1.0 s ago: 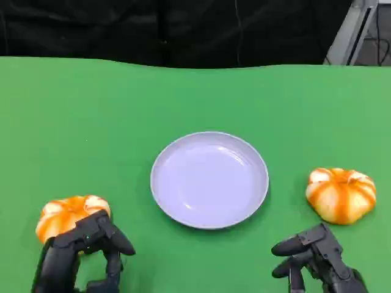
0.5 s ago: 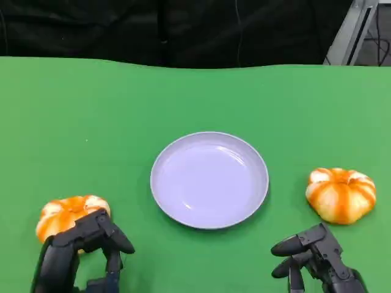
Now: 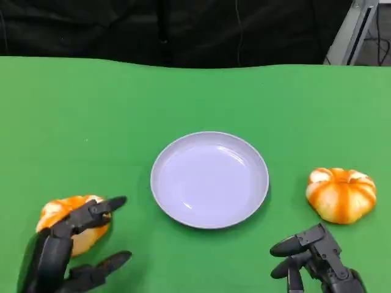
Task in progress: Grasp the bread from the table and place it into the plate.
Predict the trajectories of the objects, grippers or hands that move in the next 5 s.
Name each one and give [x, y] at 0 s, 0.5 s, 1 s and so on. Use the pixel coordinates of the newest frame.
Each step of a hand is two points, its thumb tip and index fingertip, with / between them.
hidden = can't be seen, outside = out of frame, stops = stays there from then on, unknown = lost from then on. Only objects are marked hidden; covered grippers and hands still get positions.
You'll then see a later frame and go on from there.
orange-striped bread bun: [73, 224] [74, 223] [74, 223] [76, 222] [76, 222] [77, 222] [86, 220] [117, 197] [149, 175] [187, 163] [200, 172]
left robot hand: [130, 254]/[125, 199] [116, 244]/[112, 189] [102, 235]/[100, 179] [101, 233]/[96, 183] [102, 233]/[96, 187] [102, 233]/[97, 197] [114, 227]/[107, 202] [140, 208]/[136, 185] [165, 188]/[165, 167] [201, 178]/[203, 157] [214, 188]/[227, 139]
right robot hand: [291, 261]/[271, 251] [290, 262]/[269, 252] [289, 262]/[268, 252] [288, 262]/[267, 251] [288, 262]/[267, 251] [288, 262]/[267, 250] [287, 261]/[266, 250] [286, 261]/[264, 250] [284, 261]/[263, 250] [283, 263]/[262, 251] [281, 265]/[260, 253]

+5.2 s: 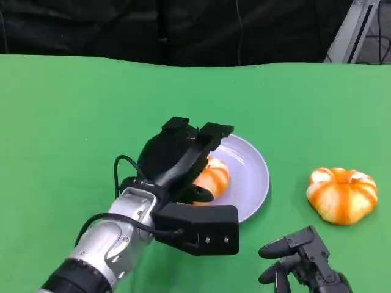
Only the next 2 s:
left robot hand: [213, 197]/[232, 129] [179, 214]/[192, 143] [147, 227]/[156, 176] [122, 232]/[139, 218] [112, 237]/[133, 235]
right robot hand: [280, 265]/[259, 253] [280, 264]/[259, 252] [282, 262]/[261, 250] [290, 262]/[269, 250] [293, 262]/[272, 250]

